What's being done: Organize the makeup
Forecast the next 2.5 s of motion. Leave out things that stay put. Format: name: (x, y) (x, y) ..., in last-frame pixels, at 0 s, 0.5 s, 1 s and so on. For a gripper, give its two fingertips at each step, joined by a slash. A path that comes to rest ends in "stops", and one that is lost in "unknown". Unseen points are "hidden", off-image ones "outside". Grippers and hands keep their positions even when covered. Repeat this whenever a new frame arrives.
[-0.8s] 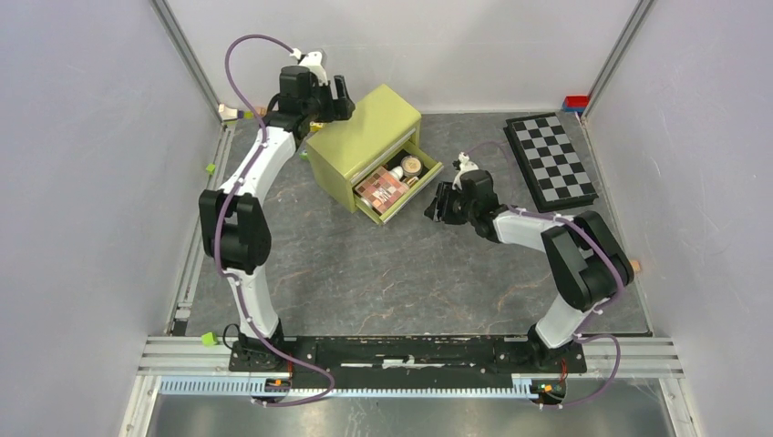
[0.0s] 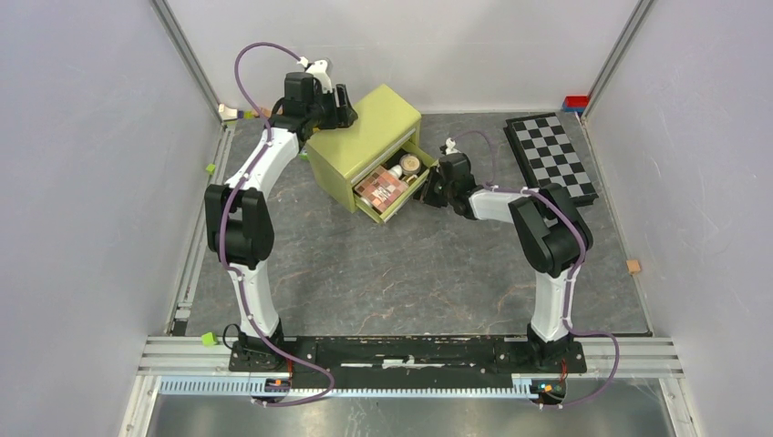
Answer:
robot's left gripper: (337, 117)/(357, 116) (338, 117)/(358, 117) (335, 118)/(354, 117) (310, 115)/(338, 112) (280, 201)/(315, 199) (279, 235)/(312, 233)
robot's right gripper: (414, 196)/(414, 196) (387, 179)/(387, 179) (386, 182)/(386, 182) (427, 165)/(436, 164) (450, 217)/(479, 211) (472, 236)/(504, 230)

